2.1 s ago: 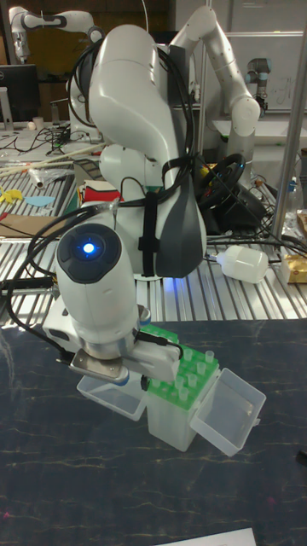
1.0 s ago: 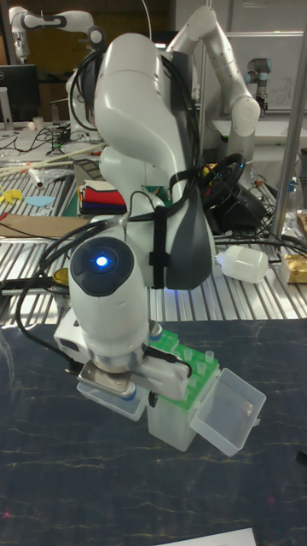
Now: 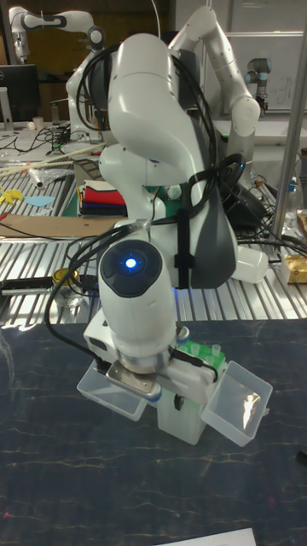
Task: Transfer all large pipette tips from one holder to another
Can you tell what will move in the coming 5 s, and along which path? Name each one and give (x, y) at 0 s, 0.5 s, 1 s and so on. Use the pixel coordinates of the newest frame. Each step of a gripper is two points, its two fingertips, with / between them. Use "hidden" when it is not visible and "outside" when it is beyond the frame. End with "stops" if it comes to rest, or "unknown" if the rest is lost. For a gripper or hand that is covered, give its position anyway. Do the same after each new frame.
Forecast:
large clear pipette tip: (115, 400) (116, 402) (117, 403) (118, 404) stops
robot gripper: (137, 387)/(177, 409) (138, 387)/(178, 409) (139, 386)/(179, 409) (137, 390)/(177, 414) (132, 397)/(171, 424) (127, 399)/(169, 431) (123, 401)/(167, 437) (121, 402)/(164, 439) (120, 401)/(162, 440) (119, 400)/(160, 439) (120, 401)/(158, 437)

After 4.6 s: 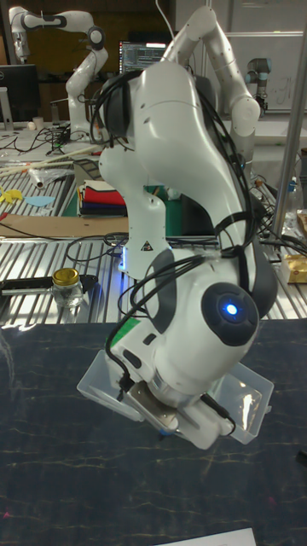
large clear pipette tip: (118, 404) (118, 407) (118, 410) (117, 412) (117, 415) (117, 417) (117, 420) (116, 417) (115, 396) (115, 376) (117, 363)
empty green-topped tip holder: (128, 369) (127, 373) (125, 377) (124, 381) (123, 385) (122, 389) (121, 393) (120, 396) (121, 394) (121, 390) (122, 387)
robot gripper: (119, 400)/(160, 439) (120, 402)/(157, 437) (122, 404)/(154, 434) (123, 406)/(151, 432) (125, 408)/(148, 430) (126, 410)/(145, 427) (127, 412)/(142, 425) (128, 408)/(138, 418) (124, 383)/(135, 392) (121, 359)/(133, 367) (122, 343)/(133, 350)

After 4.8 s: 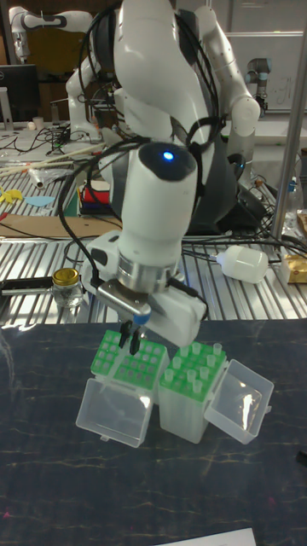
large clear pipette tip: (117, 366) (118, 359) (120, 353) (119, 345) (116, 335) (112, 325) (113, 325) (114, 325) (116, 321) (122, 311) (129, 299)
empty green-topped tip holder: (122, 387) (122, 386) (123, 385) (122, 386) (122, 388) (121, 391) (120, 393) (119, 396) (120, 393) (120, 394) (119, 396)
robot gripper: (121, 346)/(133, 354) (123, 338)/(134, 345) (124, 331)/(135, 337) (123, 321)/(134, 327) (117, 309)/(128, 315) (112, 297)/(123, 302) (113, 298)/(123, 302) (113, 298)/(124, 303) (115, 294)/(126, 299) (120, 284)/(131, 289) (127, 272)/(137, 277)

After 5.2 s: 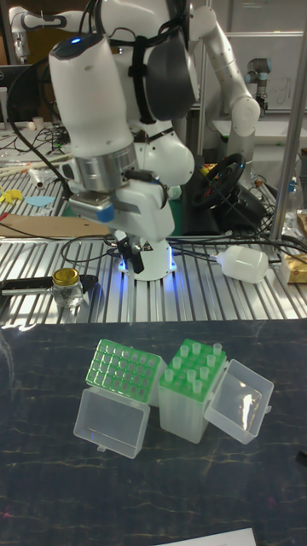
large clear pipette tip: (131, 295) (146, 294) (160, 294) (170, 296) (174, 300) (175, 302) (176, 304) (180, 305) (185, 306) (191, 306) (193, 311)
robot gripper: (130, 268)/(139, 273) (144, 268)/(153, 273) (158, 268)/(166, 274) (169, 271)/(176, 276) (173, 275)/(180, 280) (174, 277)/(182, 282) (175, 279)/(184, 285) (179, 281)/(188, 286) (185, 282)/(194, 287) (191, 283)/(201, 288) (193, 286)/(203, 292)

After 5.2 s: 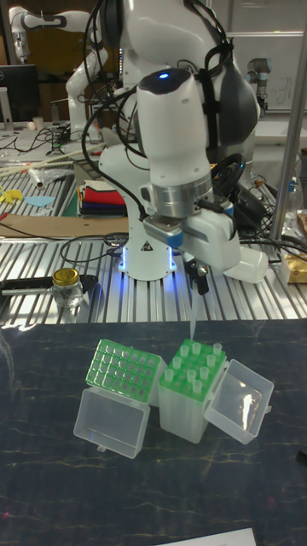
large clear pipette tip: (194, 312) (194, 317) (194, 321) (194, 326) (193, 332) (192, 339) (191, 346) (190, 353) (189, 360) stops
robot gripper: (194, 288)/(203, 294) (194, 292)/(204, 298) (195, 296)/(204, 302) (194, 298)/(206, 305) (192, 298)/(209, 309) (191, 299)/(211, 313) (189, 300)/(214, 317) (188, 301)/(217, 321) (186, 302)/(219, 325) (178, 297)/(216, 317) (170, 292)/(213, 308)

